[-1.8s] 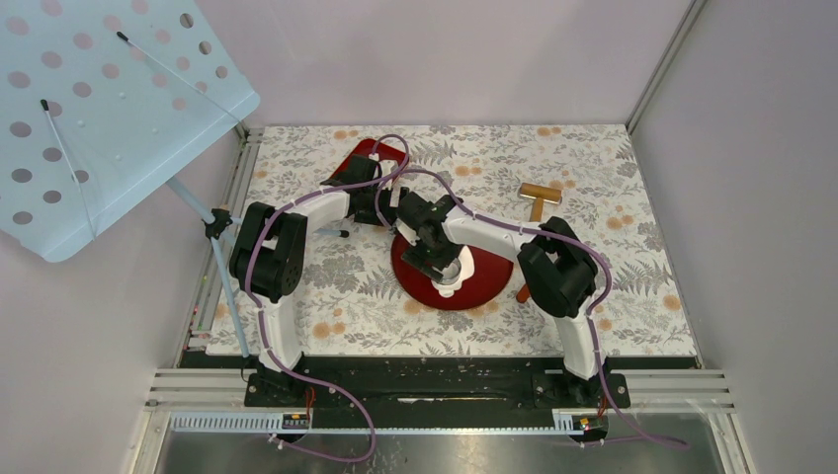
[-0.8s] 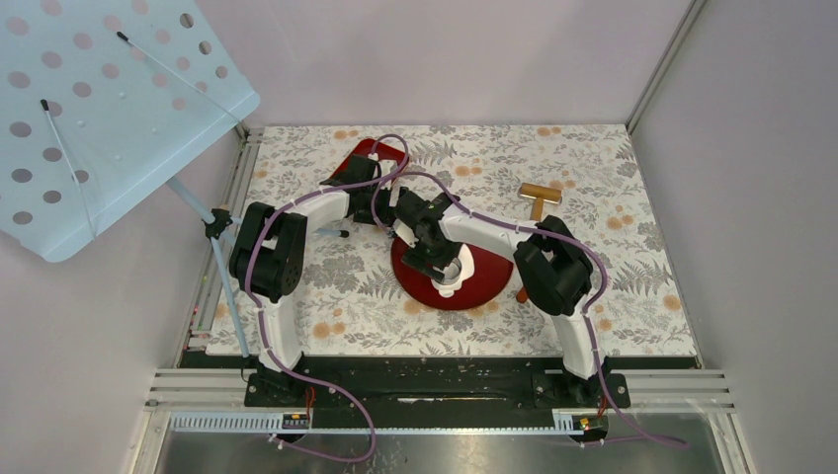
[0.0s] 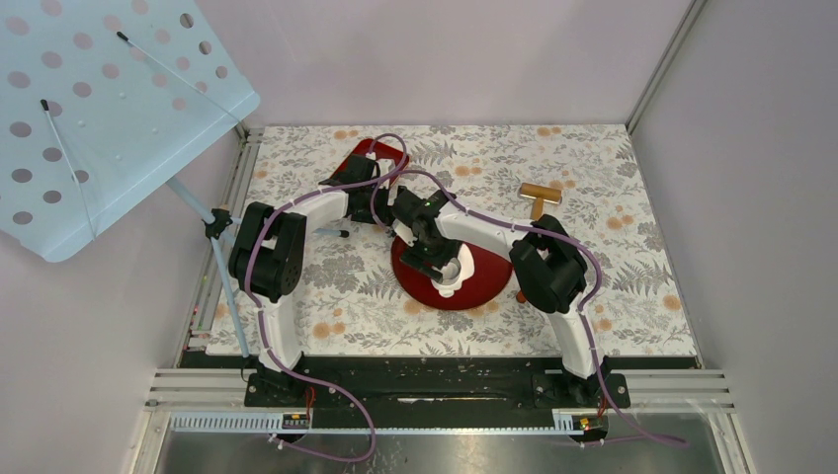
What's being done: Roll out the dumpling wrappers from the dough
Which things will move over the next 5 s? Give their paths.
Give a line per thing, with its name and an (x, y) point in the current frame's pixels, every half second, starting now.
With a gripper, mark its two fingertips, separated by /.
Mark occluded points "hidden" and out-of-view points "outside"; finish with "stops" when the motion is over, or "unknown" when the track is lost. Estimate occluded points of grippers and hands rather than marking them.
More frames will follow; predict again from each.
robot's left gripper: (377, 222)/(406, 226) (379, 224)/(403, 227) (391, 234)/(397, 234) (395, 237)/(396, 237) stops
robot's right gripper: (439, 283)/(453, 260) (438, 282)/(452, 260) (432, 283)/(446, 261) (429, 283)/(444, 261) (429, 283)/(444, 261) (427, 279)/(444, 260) (426, 276)/(445, 259) (428, 274)/(447, 258) (434, 271)/(452, 257) (438, 267)/(456, 254) (439, 263)/(456, 251)

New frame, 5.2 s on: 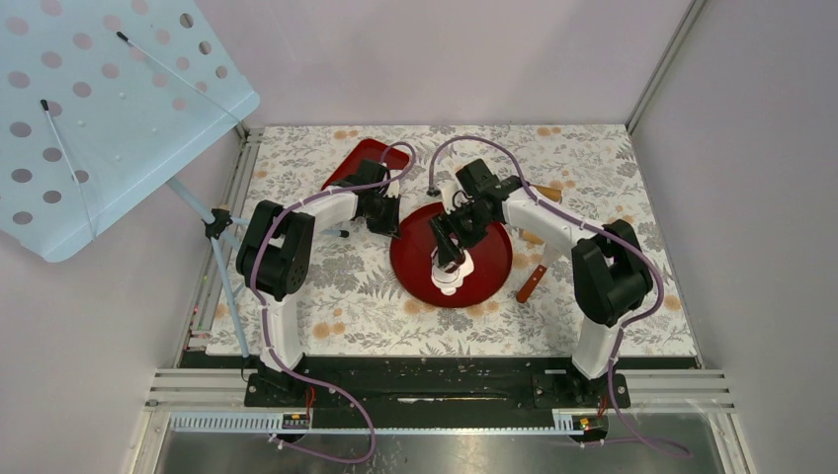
metal ring cutter: (449, 261) (464, 261) (486, 261) (515, 263) (544, 281) (561, 287) (569, 289) stops
robot's left gripper: (400, 237)/(400, 237) (400, 237)/(400, 237) (400, 237)/(400, 237) (400, 237)/(400, 237) (400, 237)/(400, 237) (400, 237)/(400, 237) (399, 237)/(401, 237) (399, 237)/(400, 237) (375, 245)/(398, 240) (377, 206)/(406, 208) (383, 221)/(395, 222)
robot's right gripper: (441, 263)/(457, 249) (461, 270)/(479, 254) (474, 260)/(494, 243) (518, 265)/(541, 248) (547, 291)/(569, 272) (556, 296)/(579, 279) (556, 297)/(582, 278) (536, 268)/(566, 258) (526, 271)/(554, 266) (524, 281)/(545, 279) (528, 282)/(540, 281)

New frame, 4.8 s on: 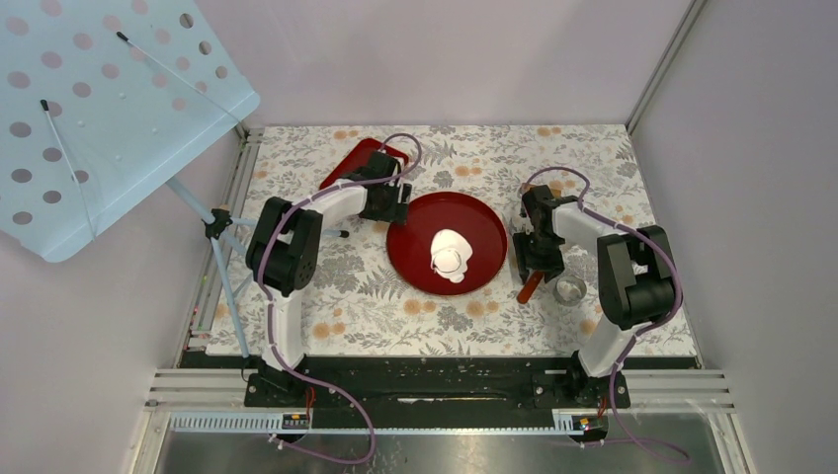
round red plate: (446, 242) (446, 238) (446, 237) (446, 237) (445, 236) (435, 237) (403, 245) stops
flattened white dough: (450, 254) (452, 249) (453, 247) (453, 247) (451, 246) (440, 248) (409, 257) stops
metal scraper with wooden handle: (542, 267) (513, 269) (505, 270) (505, 270) (505, 273) (505, 273) (505, 258) (489, 240) (465, 248) (458, 253) (454, 248)
wooden dough roller: (537, 208) (535, 200) (540, 193) (547, 187) stops
robot's left gripper: (378, 219)/(402, 222) (388, 233)/(389, 233) (391, 243)/(395, 242) (377, 237)/(402, 234) (371, 213)/(397, 213) (359, 198)/(387, 199) (357, 199)/(386, 200) (337, 227)/(369, 227) (338, 238)/(367, 236) (361, 228)/(382, 218) (400, 233)/(414, 224)
robot's right gripper: (524, 282)/(544, 281) (537, 274)/(537, 274) (526, 265)/(540, 264) (496, 282)/(517, 278) (494, 290)/(512, 285) (500, 291)/(509, 289) (505, 266)/(512, 266) (507, 240)/(513, 237) (475, 261)/(476, 255) (476, 267)/(477, 260) (472, 254)/(474, 247)

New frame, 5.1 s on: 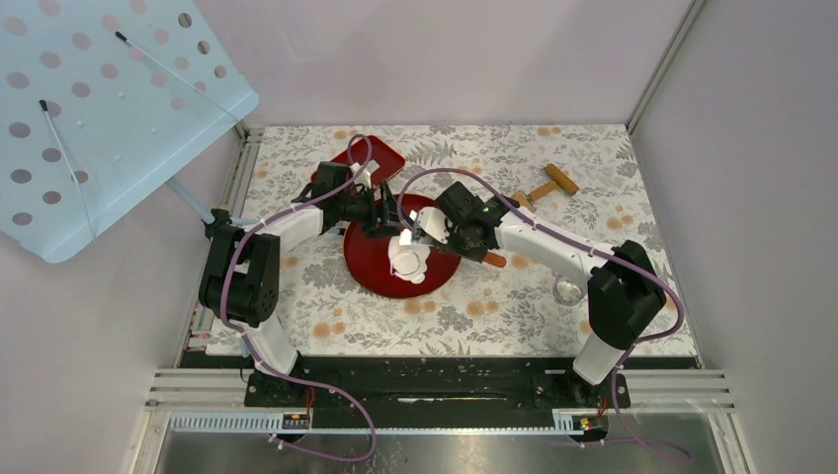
metal scraper with wooden handle: (453, 247) (453, 245) (454, 216) (454, 190) (448, 189) (447, 189) (451, 200) (453, 232) (444, 249) stops
robot's left gripper: (401, 232)/(414, 223) (421, 230)/(421, 230) (423, 182)/(423, 182) (415, 182)/(415, 182) (408, 188)/(408, 187) (412, 188)/(412, 188) (376, 203)/(393, 188) (338, 227)/(367, 218) (341, 241)/(363, 234) stops
robot's right gripper: (472, 255)/(474, 248) (470, 257)/(472, 250) (483, 190)/(509, 185) (477, 174)/(482, 191) (468, 173)/(468, 189) (469, 180)/(469, 182) (469, 184)/(470, 186) (464, 221)/(465, 223) (453, 240)/(455, 243) (448, 241)/(450, 243) (450, 231)/(453, 233)

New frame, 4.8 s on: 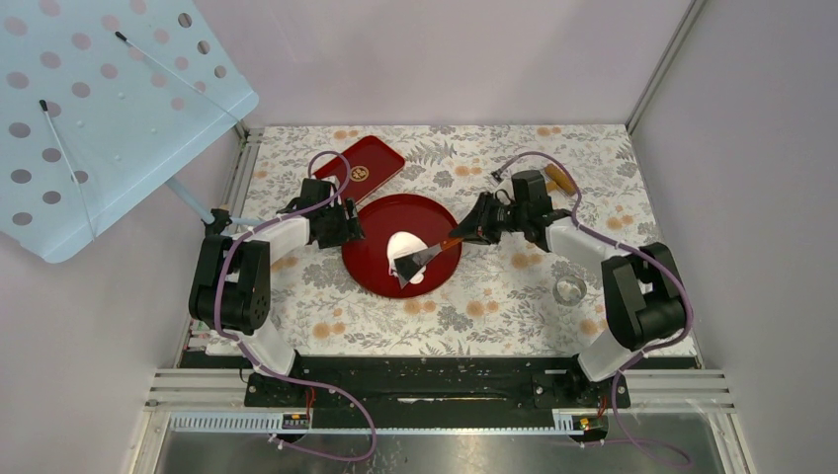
metal scraper with wooden handle: (441, 247) (439, 254) (437, 251) (433, 251) (430, 238) (440, 221) (443, 227) (441, 243) stops
robot's right gripper: (450, 235)/(452, 237) (447, 240)/(449, 242) (444, 240)/(446, 241) (439, 239)/(442, 240) (428, 228)/(430, 230) (450, 212)/(452, 214) (453, 225)/(455, 227) (453, 233)/(455, 235) stops

